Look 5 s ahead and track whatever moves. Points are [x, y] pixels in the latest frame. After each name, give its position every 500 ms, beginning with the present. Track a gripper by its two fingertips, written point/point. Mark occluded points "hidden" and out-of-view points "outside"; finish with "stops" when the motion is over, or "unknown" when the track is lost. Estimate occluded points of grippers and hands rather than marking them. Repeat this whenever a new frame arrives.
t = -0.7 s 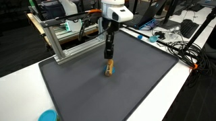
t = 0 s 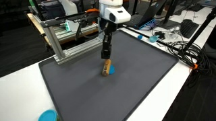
wooden roller with black mount: [107, 64] [103, 57] [100, 50] [101, 38] [101, 32] [97, 25] [101, 17] [98, 22] [96, 23] [94, 22] [93, 21]
gripper: [106, 54]/[107, 50] [96, 55]/[99, 50] [95, 48]/[98, 42] [98, 22]/[100, 18] [97, 23]/[100, 19] [90, 9]/[96, 7] [97, 3]/[103, 2] [94, 9]/[100, 8] [91, 12]/[97, 11] [91, 9]/[97, 8] [89, 10]/[95, 10]

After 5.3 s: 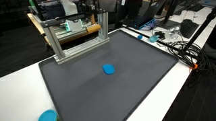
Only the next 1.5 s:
wooden roller with black mount: [93, 21] [95, 19] [103, 49] [102, 52]
gripper: [86, 10]/[94, 8] [74, 4]/outside outside outside

